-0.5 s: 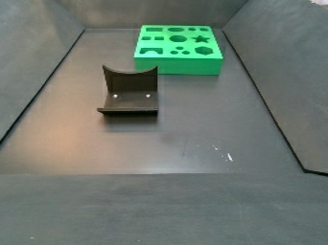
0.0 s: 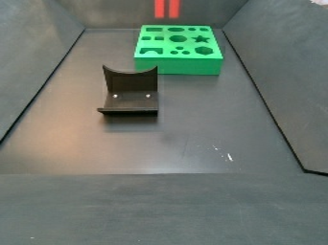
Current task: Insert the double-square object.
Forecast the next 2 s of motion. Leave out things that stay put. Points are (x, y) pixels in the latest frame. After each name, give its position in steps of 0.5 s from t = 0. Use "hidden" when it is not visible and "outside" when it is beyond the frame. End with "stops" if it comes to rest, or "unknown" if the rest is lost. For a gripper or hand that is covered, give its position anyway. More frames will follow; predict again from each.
red double-square peg: (167, 7) (161, 12) (154, 15) stops

